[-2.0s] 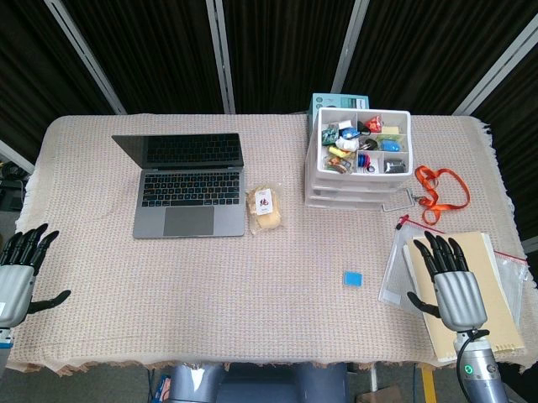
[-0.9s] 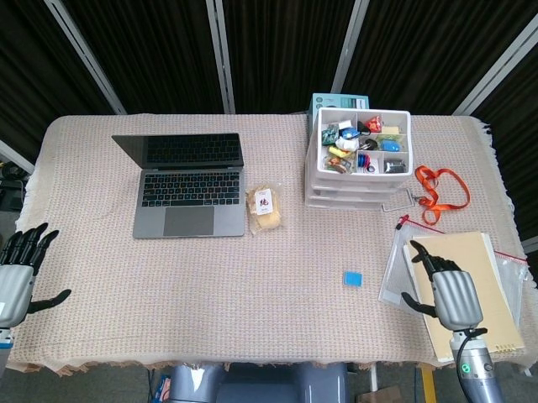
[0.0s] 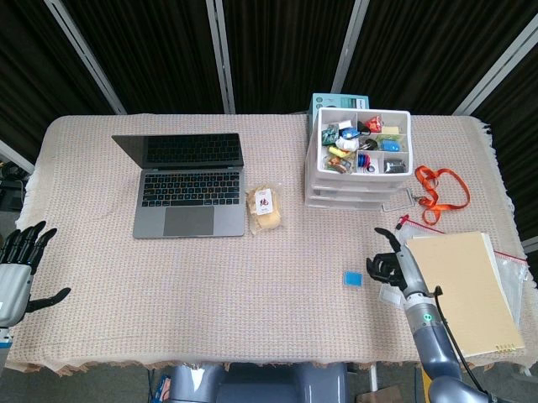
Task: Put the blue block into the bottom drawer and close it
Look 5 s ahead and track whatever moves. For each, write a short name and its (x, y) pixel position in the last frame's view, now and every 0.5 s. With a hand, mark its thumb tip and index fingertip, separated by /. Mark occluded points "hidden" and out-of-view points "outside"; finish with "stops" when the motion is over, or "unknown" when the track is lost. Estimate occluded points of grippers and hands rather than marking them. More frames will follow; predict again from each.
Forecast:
clear plastic bottom drawer: (346, 186) (346, 186) (346, 186) (346, 186) (346, 186) (346, 186) (345, 186) (344, 185) (344, 186) (342, 189) (340, 199)
right robot hand: (368, 259)/(375, 229) (343, 244)/(350, 222) (330, 233)/(336, 217) (328, 225)/(335, 213) (334, 216)/(342, 207) (342, 212)/(348, 206) (338, 210)/(340, 204) (337, 207)/(337, 201) (333, 208)/(331, 202) (330, 212)/(328, 207) (329, 223)/(326, 217)

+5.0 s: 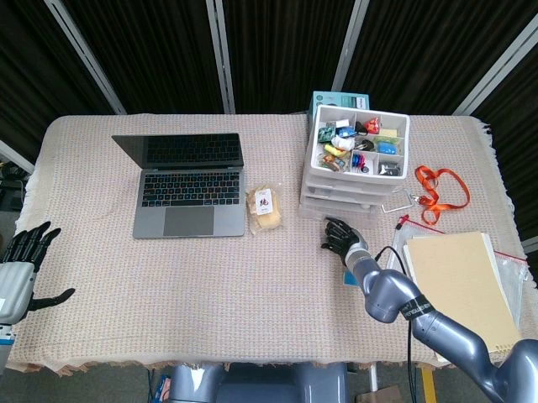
blue block: (353, 279) hidden hidden hidden (353, 279) (353, 279) (353, 279) (354, 278) (352, 275) (352, 257) (357, 231)
clear plastic bottom drawer: (340, 199) (336, 213) stops
small white ball: (365, 206) (362, 219) (362, 218) (361, 227) (357, 237) (353, 237) (352, 237) (353, 237) (354, 237) (354, 237) hidden
right robot hand: (329, 223)/(326, 217) (324, 239)/(321, 233) (319, 249)/(322, 240) (318, 266)/(327, 250) (334, 288)/(342, 260) (351, 297)/(355, 264) (353, 292)/(355, 264) (355, 287)/(357, 269) (354, 284)/(356, 267) (354, 265)/(356, 249) (359, 244)/(364, 220)

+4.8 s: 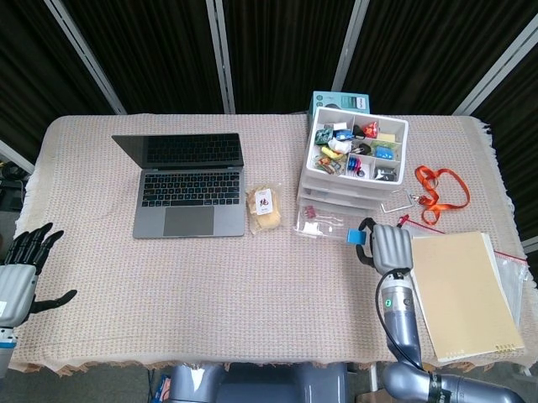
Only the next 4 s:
blue block: (356, 237) (358, 224) (359, 218) (360, 218) (360, 218) (360, 218) (360, 211) hidden hidden
clear plastic bottom drawer: (336, 217) (337, 217) (337, 217) (337, 217) (337, 217) (337, 216) (338, 207) (339, 192) (340, 189)
small white ball: hidden (350, 226) (345, 229) (331, 230) (323, 229) (327, 230) (334, 220) hidden hidden
right robot hand: (358, 245)/(361, 228) (361, 242)/(368, 209) (356, 252)/(355, 218) (346, 262)/(337, 244) (339, 264)/(327, 258) (336, 262)/(324, 259) (345, 251)/(334, 246) (359, 237)/(350, 231) (361, 239)/(352, 233)

